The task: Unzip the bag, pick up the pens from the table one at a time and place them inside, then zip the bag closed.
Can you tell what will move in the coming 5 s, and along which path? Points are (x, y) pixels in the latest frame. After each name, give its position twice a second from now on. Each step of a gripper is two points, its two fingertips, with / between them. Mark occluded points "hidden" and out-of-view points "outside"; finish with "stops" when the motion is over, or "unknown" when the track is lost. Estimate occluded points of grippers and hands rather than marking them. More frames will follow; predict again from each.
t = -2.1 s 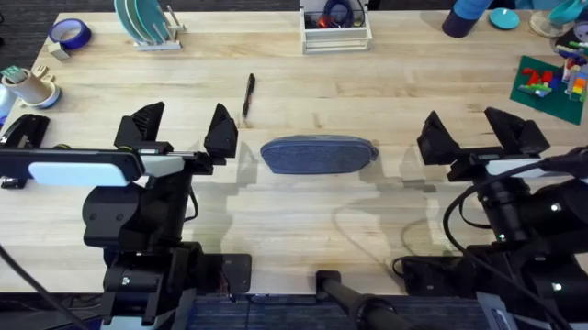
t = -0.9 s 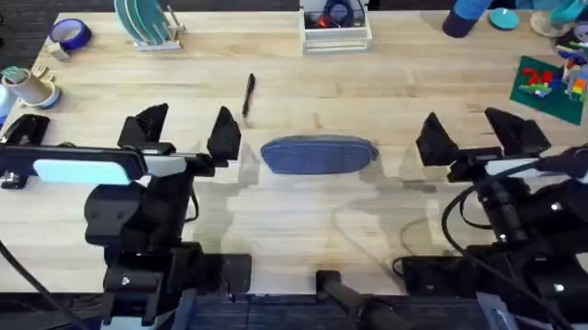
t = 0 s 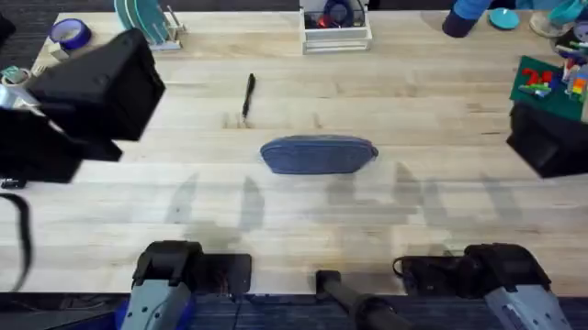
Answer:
robot's left gripper: (8, 20)/(124, 26) (65, 21)/(160, 29) (88, 49)/(175, 64) (139, 72)/(204, 107) (197, 91)/(229, 141) (240, 104)/(254, 154) (256, 120)/(259, 165) (271, 120)/(270, 160) (268, 130)/(270, 169) (271, 133)/(272, 172) (272, 149)/(272, 153)
robot's right gripper: (525, 98)/outside (530, 86)/outside stops

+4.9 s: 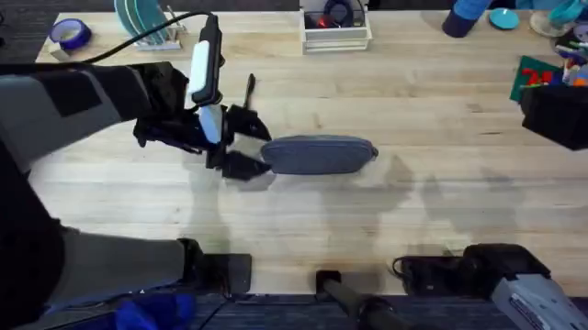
robot's left gripper: (271, 140)/(272, 164) (272, 151)/(272, 151) stops
robot's right gripper: (531, 86)/outside (528, 90)/outside (470, 134)/(528, 80) (428, 155)/(461, 101) (409, 165)/(428, 117) (394, 168)/(399, 125) (376, 176)/(373, 135) (373, 175)/(371, 136) (374, 176)/(371, 137) (373, 169)/(372, 144) (373, 156)/(373, 156)

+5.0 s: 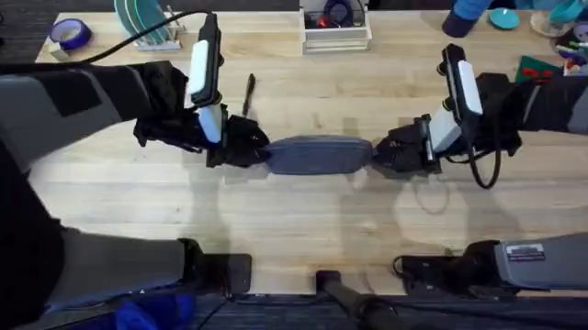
robot's right gripper: (373, 156)/(373, 156) (373, 157)/(373, 157) (373, 157)/(373, 157) (380, 147)/(380, 147) (378, 143)/(378, 143) (377, 140)/(377, 140) (372, 137)/(372, 137) (362, 136)/(362, 136) (342, 134)/(342, 134) (321, 138)/(321, 138) (298, 141)/(298, 141)

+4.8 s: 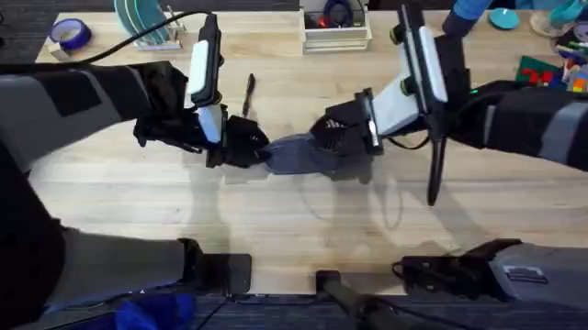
robot's left gripper: (272, 151)/(272, 151) (272, 151)/(272, 151) (272, 151)/(272, 151) (272, 151)/(272, 151) (272, 149)/(272, 153) (271, 132)/(273, 171) (265, 126)/(269, 165) (249, 111)/(256, 153) (222, 88)/(243, 124) (172, 60)/(217, 86) (159, 65)/(209, 84)
robot's right gripper: (309, 140)/(309, 140) (287, 145)/(287, 145) (278, 150)/(278, 150) (282, 174)/(271, 127) (283, 175)/(271, 126) (283, 175)/(271, 126) (288, 160)/(283, 112) (313, 146)/(318, 103) (359, 141)/(367, 91) (364, 141)/(370, 98) (372, 117)/(372, 117)

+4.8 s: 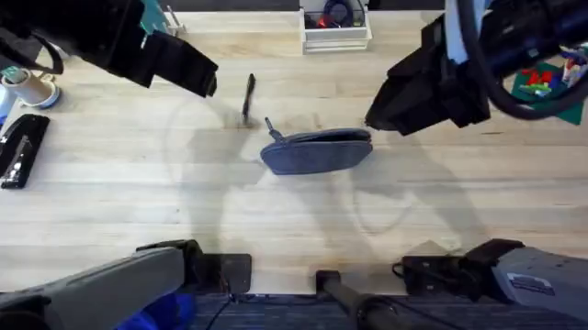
robot's right gripper: (367, 119)/(367, 118) (386, 112)/(386, 112) (364, 129)/(364, 128) (348, 138)/(348, 138) (342, 134)/(342, 134) (340, 132)/(340, 132) (337, 139)/(337, 138) (330, 148)/(330, 148) (329, 157)/(330, 141) (328, 169)/(329, 136) (329, 169)/(331, 137)

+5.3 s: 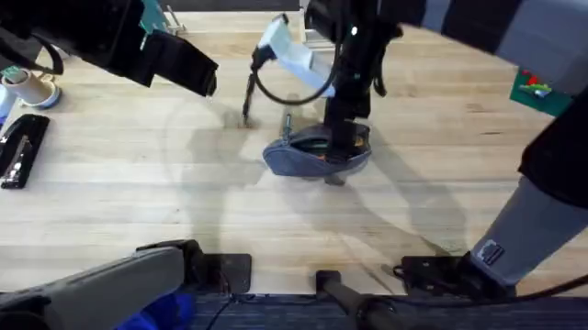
robot's left gripper: (159, 66)/(209, 84) (159, 66)/(209, 84) (159, 68)/(209, 86) (157, 64)/(211, 70) (179, 49)/(232, 54) (204, 62)/(247, 64) (225, 81)/(262, 84) (232, 91)/(268, 93) (234, 89)/(269, 91) (234, 90)/(269, 91) (252, 90)/(255, 90)
robot's right gripper: (333, 159)/(337, 126) (343, 143)/(356, 106) (360, 150)/(382, 110) (406, 134)/(447, 102) (462, 131)/(526, 103) (493, 157)/(570, 138) stops

